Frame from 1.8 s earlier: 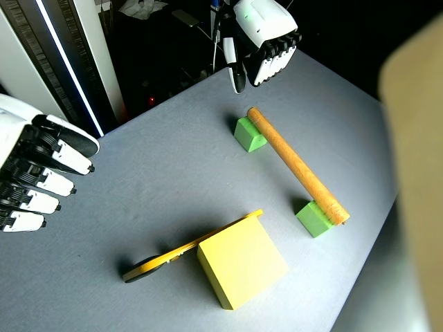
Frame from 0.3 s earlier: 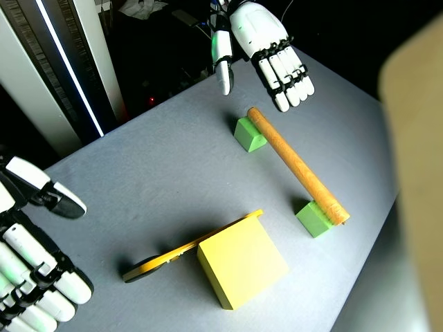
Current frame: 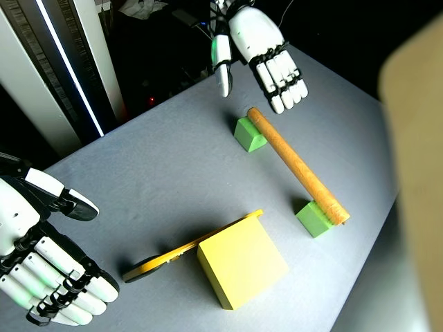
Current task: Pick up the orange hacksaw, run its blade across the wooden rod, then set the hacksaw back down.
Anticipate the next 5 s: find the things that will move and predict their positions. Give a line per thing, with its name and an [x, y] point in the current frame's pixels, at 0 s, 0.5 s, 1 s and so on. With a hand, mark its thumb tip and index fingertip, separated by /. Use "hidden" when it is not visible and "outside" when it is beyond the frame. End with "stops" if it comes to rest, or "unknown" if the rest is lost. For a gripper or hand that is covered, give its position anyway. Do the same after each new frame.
orange hacksaw: [188, 248] [188, 248] [188, 248] [188, 248] [188, 246] [189, 240] [188, 239] [183, 234] [178, 230] [208, 208] [240, 187]
left robot hand: [98, 214]/[117, 294] [113, 209]/[136, 302] [123, 236]/[156, 323] [144, 232]/[177, 310] [164, 229]/[196, 298] [173, 233]/[203, 285] [171, 236]/[198, 273] [167, 230]/[187, 259] [163, 225]/[175, 245] [193, 204]/[211, 224] [231, 180]/[252, 202]
right robot hand: [226, 97]/[280, 113] [218, 102]/[269, 120] [217, 104]/[268, 121] [216, 106]/[266, 123] [215, 108]/[264, 125] [214, 109]/[261, 127] stops

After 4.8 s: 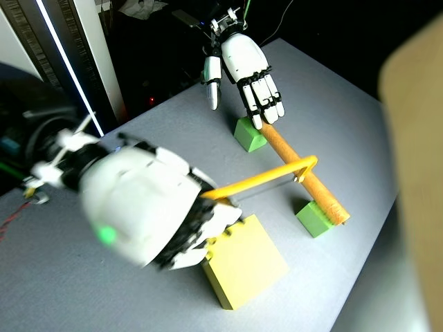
orange hacksaw: [231, 193] [254, 179] [278, 165] [278, 158] [273, 155] [260, 164] [274, 159] [265, 159] [231, 170] [196, 173] [173, 178]
left robot hand: [217, 188]/[239, 211] [252, 167]/[272, 188] [287, 147]/[305, 166] [281, 143]/[297, 161] [271, 142]/[287, 159] [258, 150]/[275, 165] [274, 143]/[291, 153] [265, 144]/[280, 153] [224, 157]/[242, 170] [186, 165]/[206, 179] [170, 168]/[188, 180]
right robot hand: [214, 109]/[259, 129] [215, 110]/[259, 129] [215, 111]/[260, 129] [216, 111]/[261, 130] [217, 111]/[262, 131] [217, 112]/[262, 131] [217, 112]/[262, 132] [218, 112]/[262, 132] [218, 112]/[263, 132] [219, 112]/[264, 132] [223, 110]/[270, 132]

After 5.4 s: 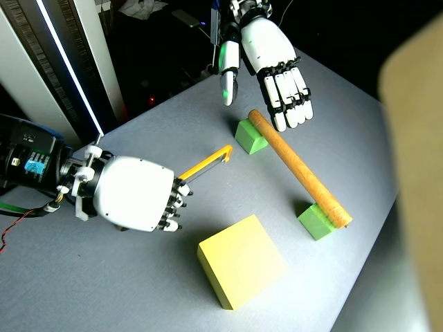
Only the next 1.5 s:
orange hacksaw: [172, 186] [177, 207] [182, 214] [182, 214]
left robot hand: [169, 176]/[186, 187] [163, 178]/[210, 207] [155, 165]/[213, 207] [146, 149]/[204, 199]
right robot hand: [227, 105]/[281, 131] [215, 102]/[269, 140] [212, 102]/[265, 140] [212, 101]/[265, 139]

